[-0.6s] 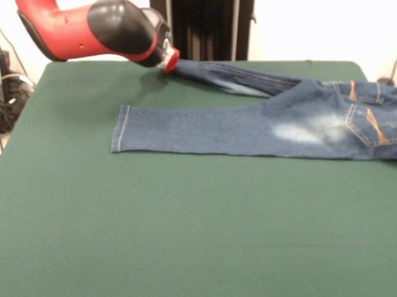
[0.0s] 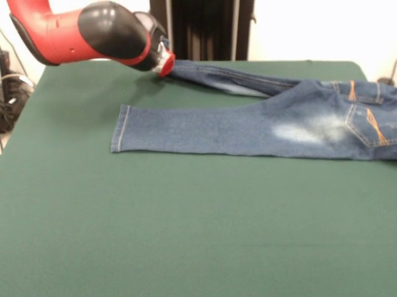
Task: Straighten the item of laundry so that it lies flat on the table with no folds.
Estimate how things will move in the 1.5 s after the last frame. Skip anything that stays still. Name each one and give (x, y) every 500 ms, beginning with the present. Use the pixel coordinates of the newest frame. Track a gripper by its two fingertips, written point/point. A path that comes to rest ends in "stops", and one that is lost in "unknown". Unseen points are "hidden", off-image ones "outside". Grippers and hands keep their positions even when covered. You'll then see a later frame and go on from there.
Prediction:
blue jeans: (281, 118) (280, 118) (278, 118) (273, 118)
gripper: (166, 66)/(166, 66) (164, 67)/(164, 67) (157, 72)/(157, 72) (136, 78)/(136, 78)

